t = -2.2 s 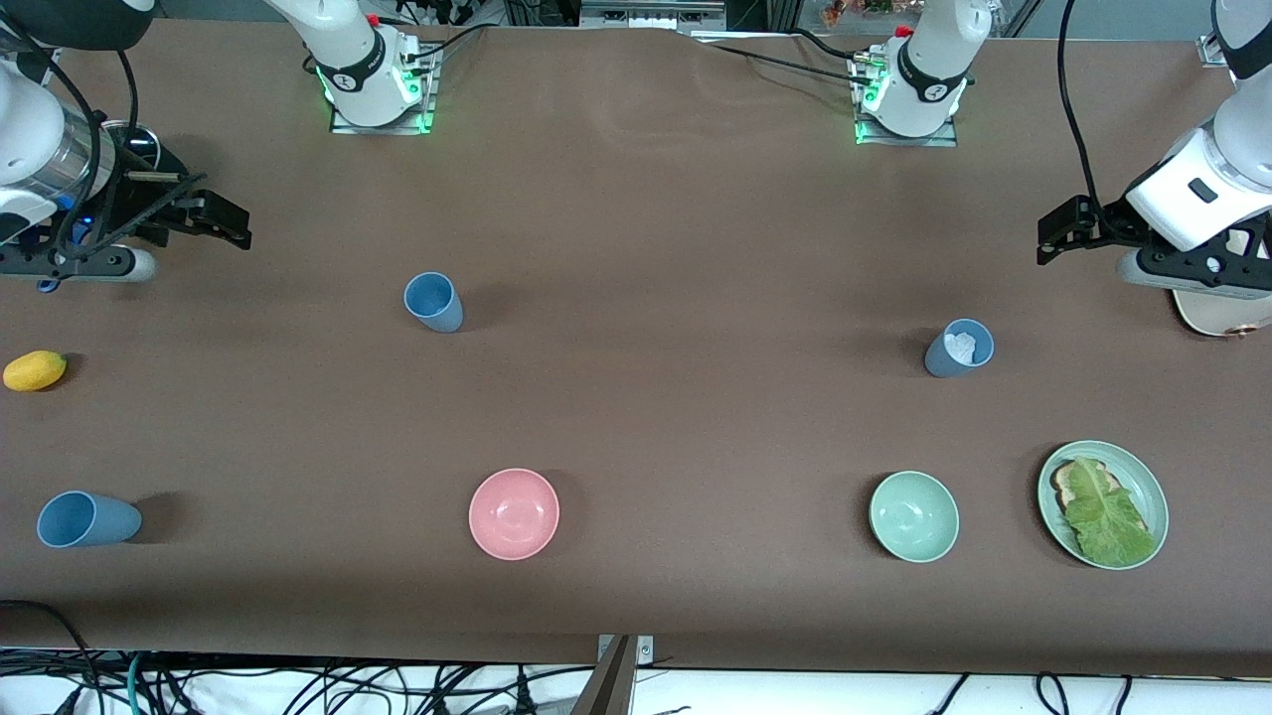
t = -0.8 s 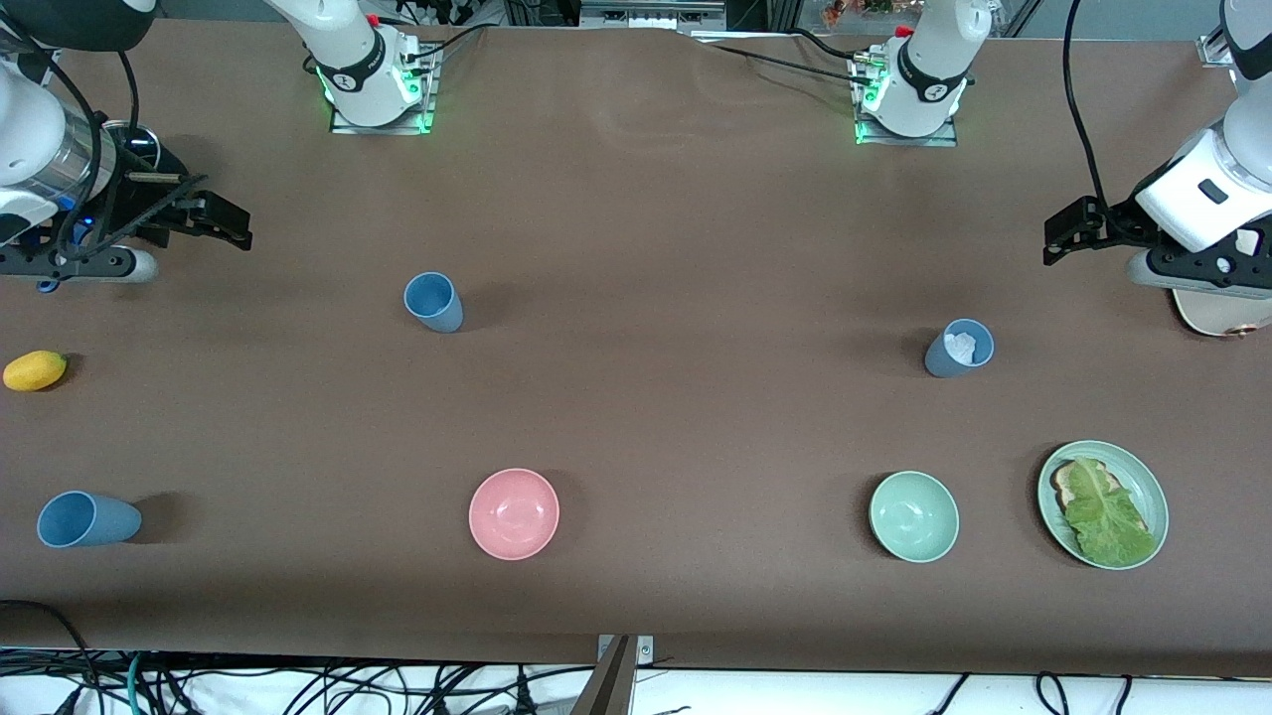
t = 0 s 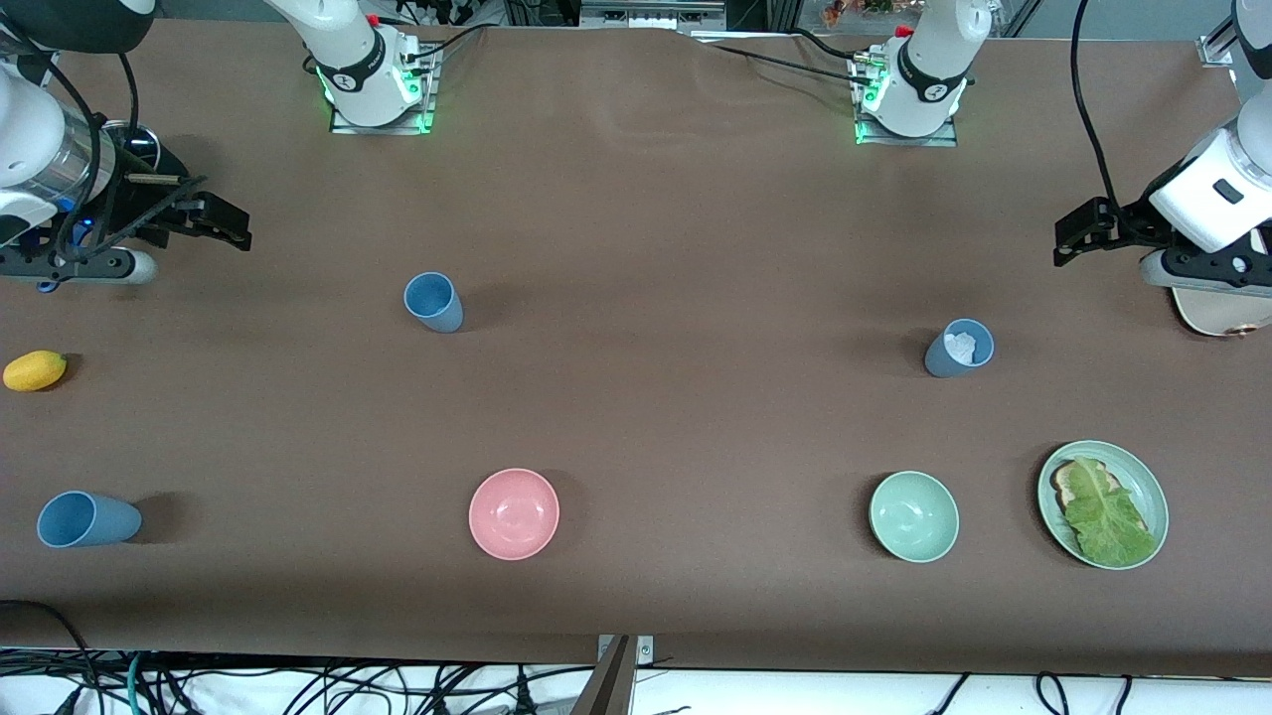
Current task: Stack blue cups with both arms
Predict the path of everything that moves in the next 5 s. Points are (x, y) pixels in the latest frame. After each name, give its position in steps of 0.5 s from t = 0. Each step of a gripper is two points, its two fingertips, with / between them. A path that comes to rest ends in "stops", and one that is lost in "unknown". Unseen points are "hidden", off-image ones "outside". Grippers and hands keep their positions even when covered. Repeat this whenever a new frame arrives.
robot's left gripper: (1060, 258)/(1139, 267) (1066, 260)/(1147, 266) (1059, 266)/(1139, 272) (1061, 267)/(1140, 273) (1067, 266)/(1146, 270) (1067, 265)/(1146, 270) (1066, 265)/(1145, 270) (1062, 264)/(1141, 269) (1026, 283)/(1097, 287) (1010, 331)/(1071, 335) (977, 337)/(1031, 343)

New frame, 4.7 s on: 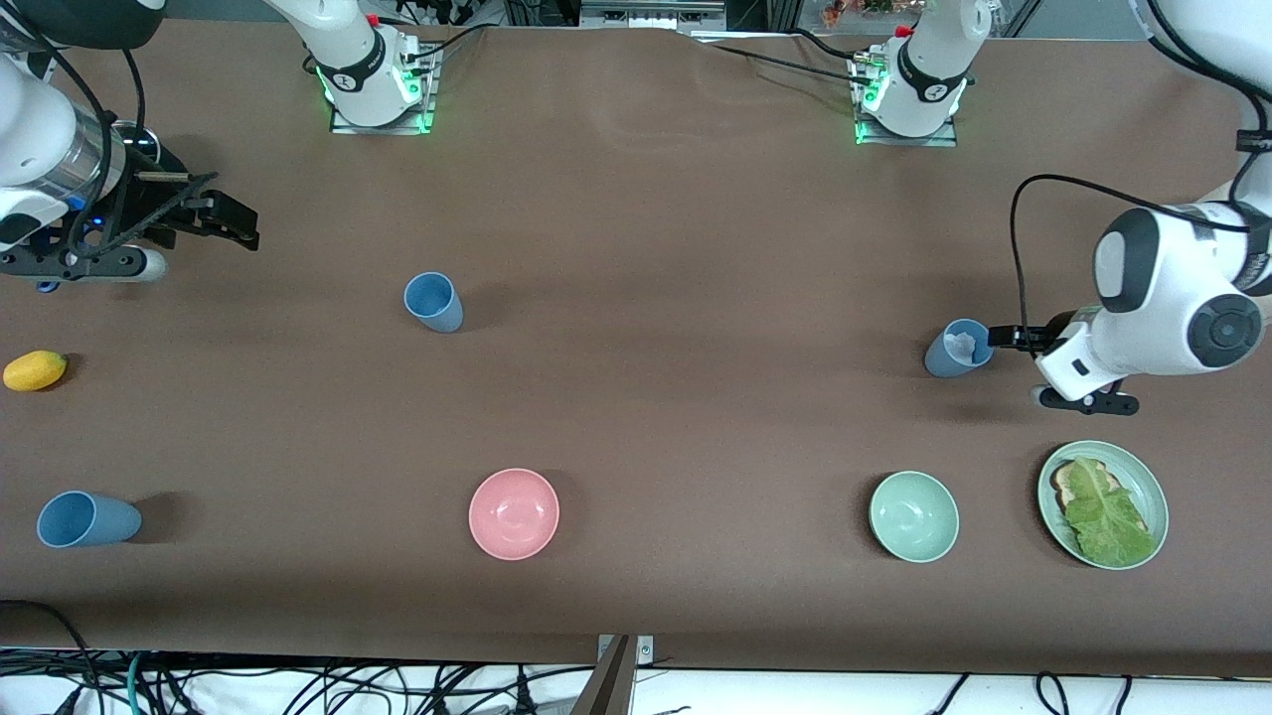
blue cup with white contents: (960, 348) (960, 348) (960, 348) (912, 346) (836, 344) (738, 335) (698, 336) stops
robot's left gripper: (995, 339)/(1052, 345) (977, 334)/(1022, 339) (982, 344)/(986, 344) (978, 354)/(979, 354) (866, 341)/(867, 341) (736, 319)/(737, 319) (709, 327)/(710, 326) (724, 337)/(758, 325) (835, 332)/(900, 322) (939, 302)/(1013, 301) (969, 284)/(1045, 291)
robot's right gripper: (178, 242)/(254, 243) (178, 242)/(254, 243) (178, 242)/(253, 243) (177, 242)/(253, 244) (177, 243)/(253, 244) (177, 248)/(253, 249) (181, 260)/(257, 259) (226, 250)/(299, 244) (298, 289)/(365, 278) (352, 318)/(408, 308) (366, 310)/(416, 301)

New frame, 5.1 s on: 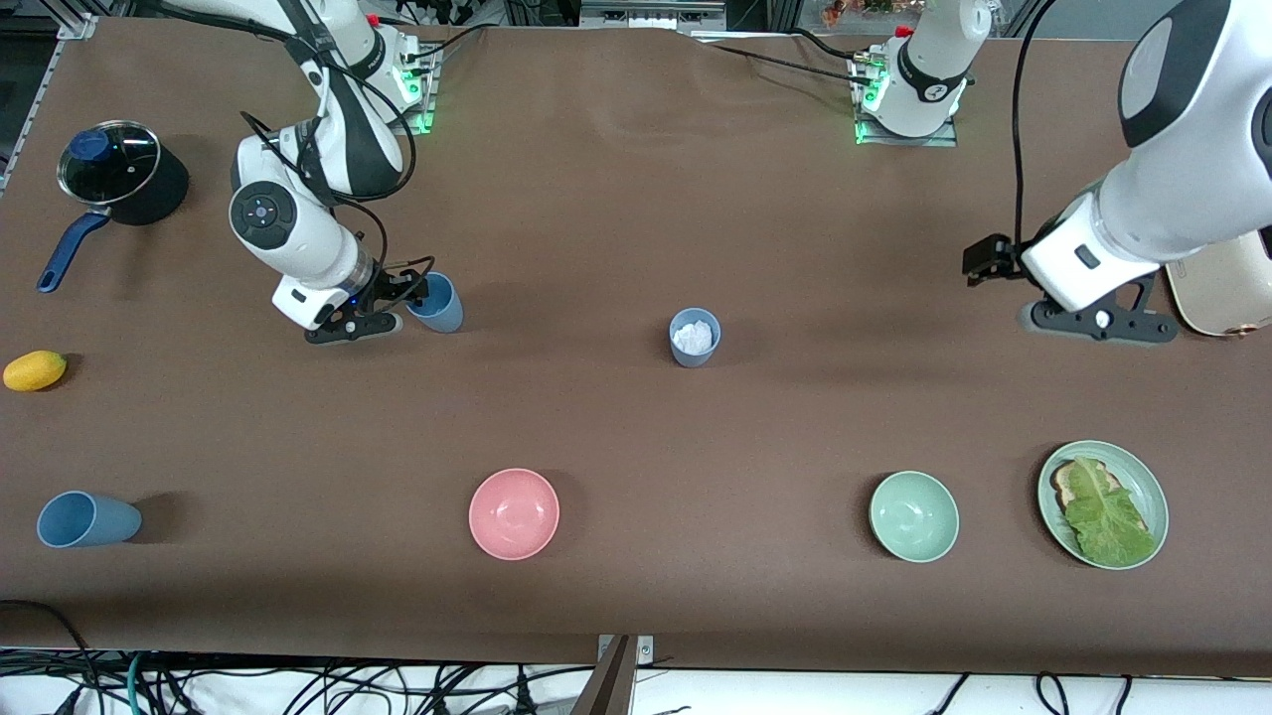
empty blue cup: (433, 302) (438, 301) (456, 298) (474, 298) (591, 278) (631, 289) (671, 301) (696, 315) (696, 326) stops
robot's left gripper: (975, 275)/(1051, 285) (1007, 255)/(1084, 261) (1011, 257)/(1088, 262) (1013, 252)/(1090, 256) (1015, 248)/(1093, 251) (1017, 248)/(1095, 252) (1021, 244)/(1099, 247) (1032, 235)/(1112, 237) stops
robot's right gripper: (368, 309)/(417, 301) (393, 301)/(420, 296) (428, 299)/(430, 299) (445, 296)/(447, 296) (579, 265)/(582, 266) (666, 279)/(669, 280) (671, 291)/(673, 292) (671, 295)/(674, 295) (649, 302)/(678, 311) (500, 293)/(564, 306) (277, 271)/(343, 275)

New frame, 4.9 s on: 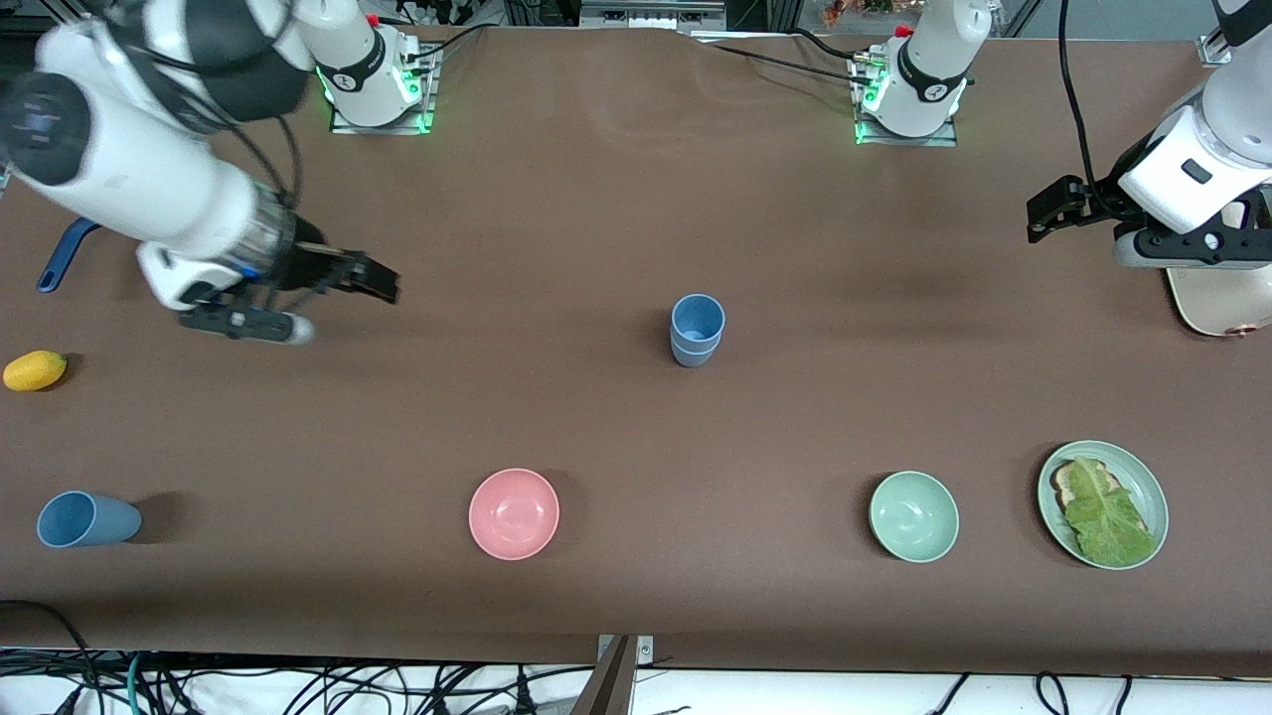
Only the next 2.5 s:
robot's right gripper: (327, 286)/(391, 294) (193, 239)/(265, 242) (173, 220)/(250, 223) (170, 220)/(247, 221) (142, 209)/(222, 210) (144, 211)/(223, 210)

